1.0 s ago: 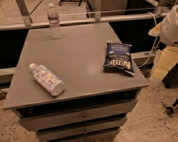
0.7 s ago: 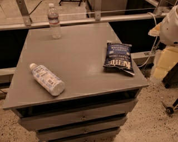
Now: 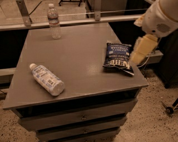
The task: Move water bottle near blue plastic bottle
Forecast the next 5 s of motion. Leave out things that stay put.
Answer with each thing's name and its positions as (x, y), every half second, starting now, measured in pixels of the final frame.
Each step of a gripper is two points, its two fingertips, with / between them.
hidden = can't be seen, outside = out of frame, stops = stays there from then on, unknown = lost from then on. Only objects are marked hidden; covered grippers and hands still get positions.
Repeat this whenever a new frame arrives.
robot gripper: (132, 64)/(135, 24) (107, 48)/(114, 14) (96, 40)/(105, 7) (78, 37)/(90, 11) (58, 33)/(74, 12) (49, 30)/(64, 12) (46, 31)/(60, 13) (45, 30)/(58, 14) (42, 29)/(56, 13) (45, 25)/(52, 17) (48, 24)/(52, 18)

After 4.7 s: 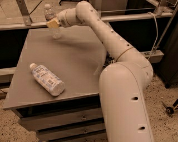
clear water bottle: (53, 22) (54, 22) (56, 21) (57, 22) (55, 27) (54, 36) (52, 41) (48, 46) (47, 49) (47, 51) (48, 52)
robot gripper: (46, 24)/(51, 18) (48, 24)/(53, 18) (50, 24)/(55, 17) (51, 25)/(55, 18) (49, 30)/(53, 22) (48, 39)/(52, 31) (45, 44)/(49, 36) (42, 48)/(45, 40) (40, 52)/(45, 42) (40, 57)/(48, 41) (43, 65)/(53, 38)

